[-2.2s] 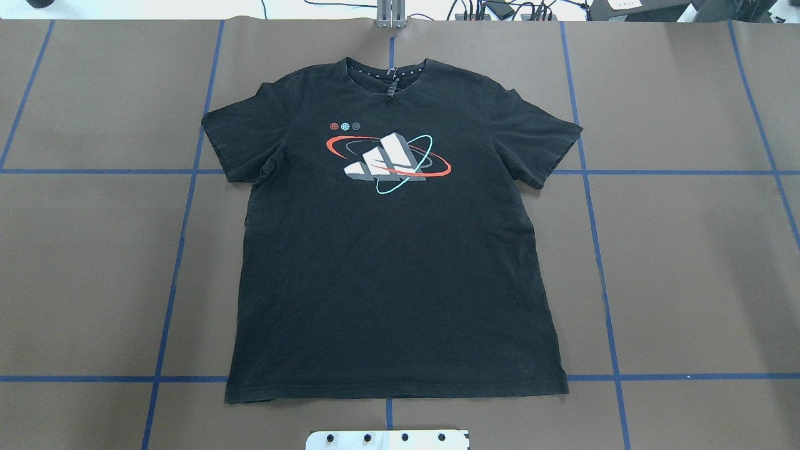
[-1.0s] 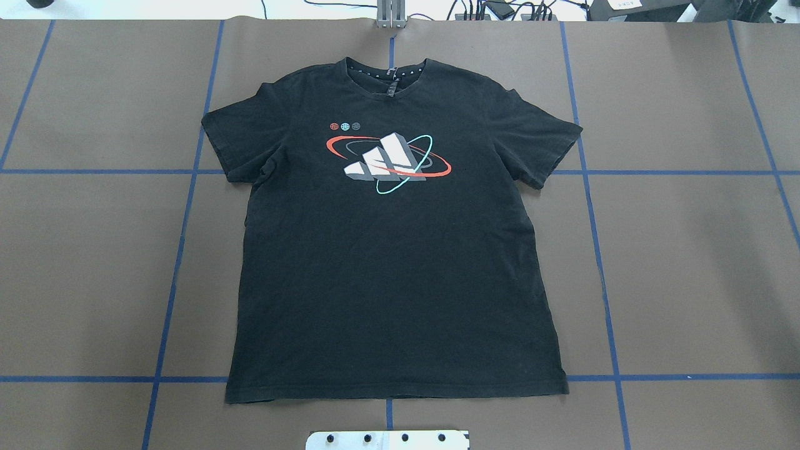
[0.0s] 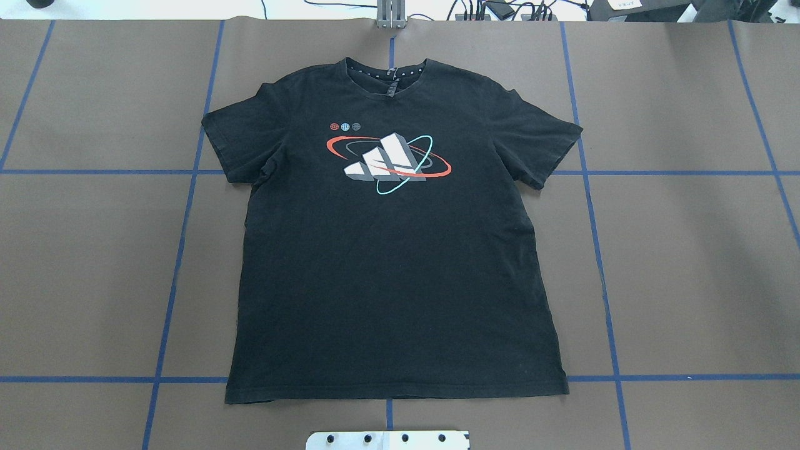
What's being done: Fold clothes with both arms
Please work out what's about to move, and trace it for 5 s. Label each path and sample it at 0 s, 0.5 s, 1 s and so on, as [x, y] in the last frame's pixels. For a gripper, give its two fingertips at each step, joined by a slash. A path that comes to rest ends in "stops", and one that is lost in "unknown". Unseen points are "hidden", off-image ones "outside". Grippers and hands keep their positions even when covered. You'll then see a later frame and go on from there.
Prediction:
robot's left gripper: outside [75, 33]/[112, 56] [104, 38]/[143, 59] [107, 41]/[145, 61] stops
robot's right gripper: outside [704, 85]/[750, 81] [599, 96]/[639, 100] [567, 115]/[603, 122] [560, 116]/[591, 121] [560, 121]/[586, 126] [564, 124]/[577, 126] [568, 123]/[570, 124] [543, 104]/[543, 104] [489, 81]/[490, 82] [447, 87]/[447, 87]

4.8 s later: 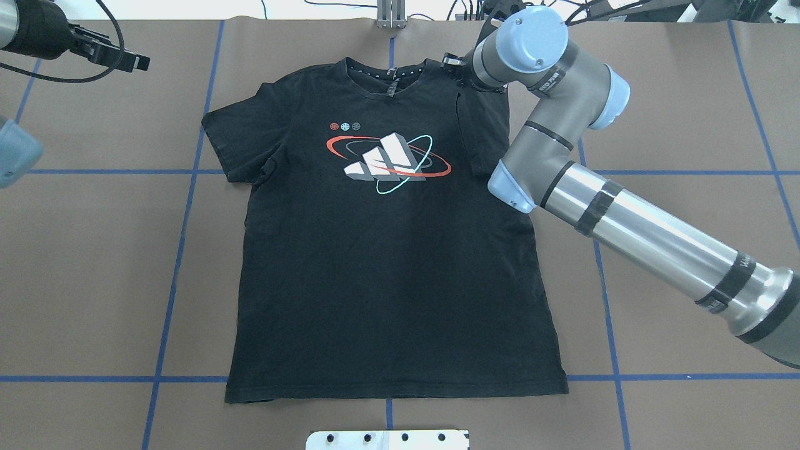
robot's left gripper: [109, 43]/[147, 63] [110, 44]/[148, 65] [111, 45]/[149, 66] [141, 50]/[183, 61] [174, 68]/[214, 76] [186, 94]/[221, 102] [195, 104]/[217, 110] [199, 107]/[218, 112] [195, 112]/[211, 116] [204, 121]/[219, 124] [210, 123]/[217, 125]
robot's right gripper: [461, 82]/[462, 83] [439, 95]/[440, 95] [418, 75]/[448, 87] [446, 55]/[491, 69] [567, 79]/[615, 84] [633, 93]/[682, 94] stops

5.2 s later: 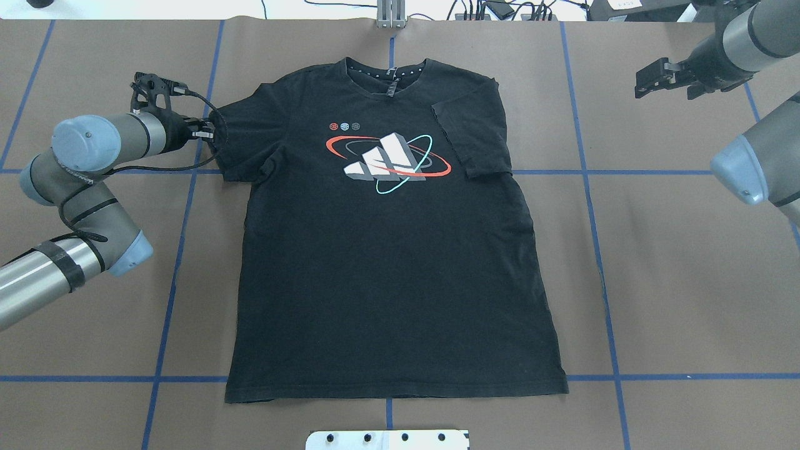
robot's left gripper: [211, 124]/[213, 125] [224, 109]/[225, 110] [278, 98]/[280, 98] [337, 116]/[339, 116] [345, 115]/[348, 115] [316, 110]/[355, 113] [260, 143]/[305, 149] [211, 208]/[255, 214] [206, 297]/[251, 300] [211, 369]/[254, 369] [223, 392]/[255, 391]
robot's right gripper: [638, 94]/[686, 95] [637, 93]/[686, 94] [637, 93]/[686, 94] [638, 93]/[686, 94] [638, 94]/[686, 95] [629, 96]/[678, 101] [603, 152]/[652, 161] [569, 239]/[620, 249] [545, 309]/[597, 318] [545, 321]/[597, 330] [545, 320]/[597, 329]

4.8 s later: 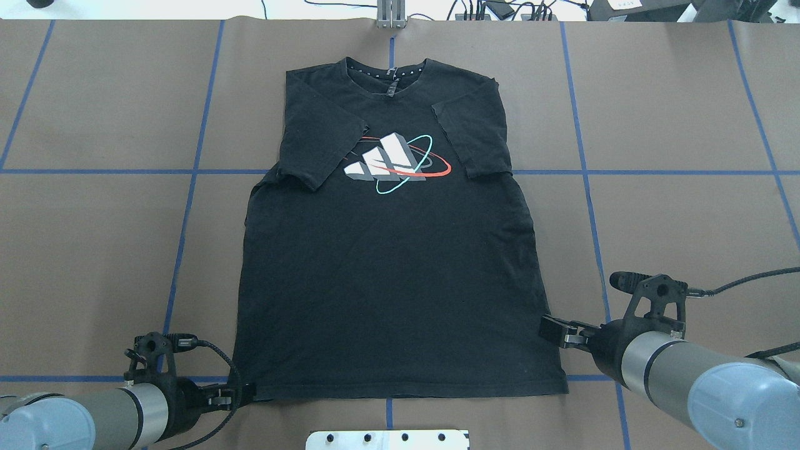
robot's left gripper: [218, 388]/[257, 387] [225, 393]/[253, 392] [232, 393]/[247, 392] [238, 391]/[239, 391] [244, 392]/[244, 392] stops
robot's right gripper: [545, 320]/[597, 329] [545, 320]/[597, 329] [546, 320]/[598, 329] [544, 326]/[596, 335] [534, 351]/[585, 360] [530, 370]/[576, 377] [537, 374]/[577, 379] [546, 377]/[572, 380] [554, 377]/[563, 378] [558, 376]/[559, 376] [552, 373]/[553, 373]

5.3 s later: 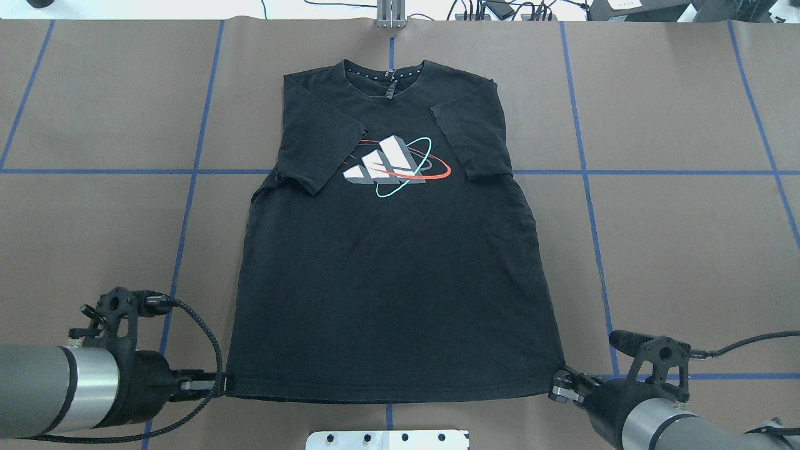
black printed T-shirt: [394, 241] [391, 270] [389, 298] [390, 262] [388, 234] [388, 221] [389, 214] [389, 208] stops
robot's left gripper: [234, 382]/[235, 382] [195, 392]/[196, 392] [182, 416]/[183, 416] [247, 273]/[248, 273] [238, 161]/[238, 161] [250, 121]/[250, 121] [254, 121]/[255, 121] [260, 119]/[261, 119] [268, 119]/[269, 119] stops
robot's right gripper: [559, 371]/[560, 371] [578, 425]/[580, 426] [579, 440]/[581, 440] [571, 357]/[573, 357] [554, 273]/[556, 274] [546, 205]/[547, 206] [527, 145]/[528, 146] [533, 106]/[534, 107] [528, 106]/[529, 106] [529, 107]/[531, 107] [534, 108]/[535, 109]

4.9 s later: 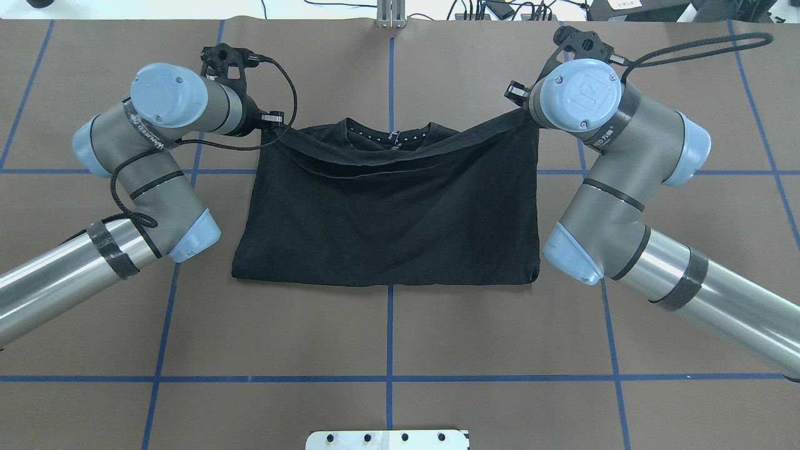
black printed T-shirt: [390, 205] [389, 206] [389, 206] [389, 206] [389, 206] [389, 206] [389, 206] [389, 206] [376, 203] [336, 195] [302, 189]
robot's left gripper: [269, 124]/[270, 124] [270, 120]/[272, 121] [250, 115]/[286, 126] [204, 153]/[243, 169] [220, 220]/[256, 230] [232, 264]/[269, 273] [233, 269]/[263, 275] [252, 271]/[258, 273] [250, 270]/[252, 270] [192, 213]/[193, 213] [169, 113]/[171, 114]
robot's right gripper: [533, 108]/[535, 109] [530, 106]/[544, 112] [520, 100]/[564, 117] [535, 115]/[583, 130] [537, 116]/[585, 132] [541, 119]/[590, 134] [542, 119]/[590, 135] [542, 119]/[590, 135] [541, 119]/[589, 135] [533, 124]/[581, 139] [525, 130]/[573, 145]

